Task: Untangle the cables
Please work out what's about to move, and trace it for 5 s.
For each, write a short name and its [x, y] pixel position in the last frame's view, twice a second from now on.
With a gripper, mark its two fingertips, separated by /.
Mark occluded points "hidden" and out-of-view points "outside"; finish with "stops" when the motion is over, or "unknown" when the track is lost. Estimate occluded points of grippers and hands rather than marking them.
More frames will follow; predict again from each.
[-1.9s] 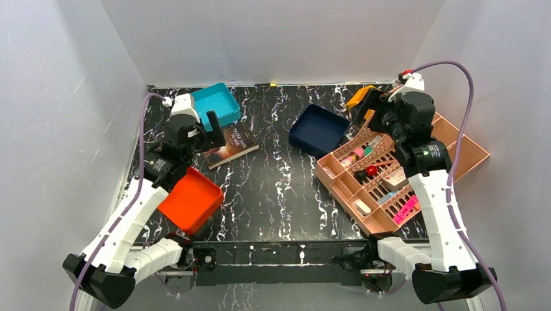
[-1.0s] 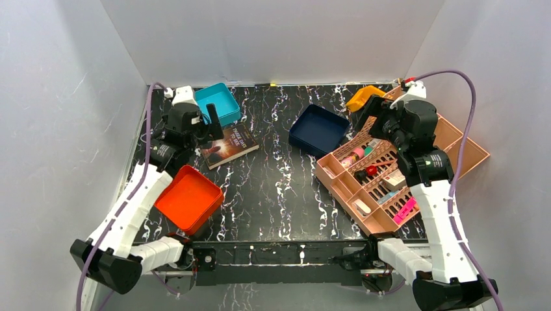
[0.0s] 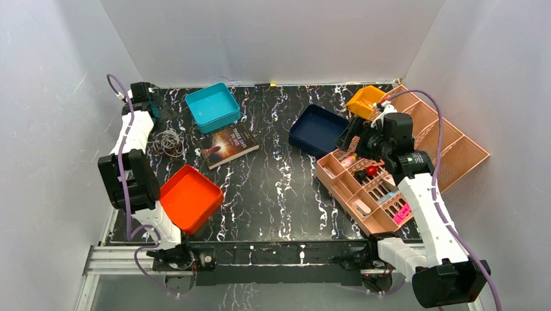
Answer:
tangled white and brown cables: [169, 143] [169, 143] [169, 143] [169, 145] [168, 144] [166, 136] [176, 130] [213, 128] [246, 146] [266, 180] [272, 193]
robot's left gripper: [151, 137]/[170, 120] [158, 143]/[173, 124] [160, 148]/[176, 130] [163, 150]/[174, 139] [168, 145]/[169, 144] [151, 124]/[153, 122] [181, 113]/[183, 112] [217, 111]/[219, 111] [251, 137]/[253, 137] [263, 166]/[268, 166] [255, 166]/[270, 167]

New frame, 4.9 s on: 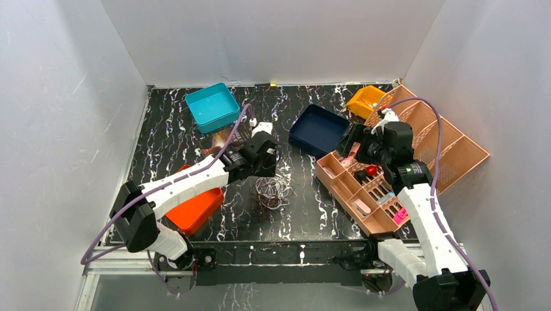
red-orange square tray: [188, 199] [187, 199] [187, 199] [186, 198] [184, 187] stops
small red knob-shaped item: [371, 171] [371, 171] [371, 171] [371, 171] [371, 171] [390, 175] [411, 180] [430, 185] stops
robot's left gripper: [260, 167]/[272, 169] [223, 170]/[244, 166] [187, 175]/[212, 162] [183, 177]/[204, 162] [182, 162]/[203, 148] [184, 156]/[205, 143] [181, 145]/[204, 133] [230, 160]/[254, 162] [246, 177]/[260, 180] [251, 179]/[261, 181] [249, 175]/[263, 177]
robot's right gripper: [336, 146]/[357, 151] [336, 147]/[357, 152] [336, 147]/[357, 152] [336, 147]/[357, 152] [336, 147]/[357, 152] [336, 149]/[357, 153] [336, 151]/[357, 155] [322, 157]/[341, 156] [303, 166]/[321, 162] stops

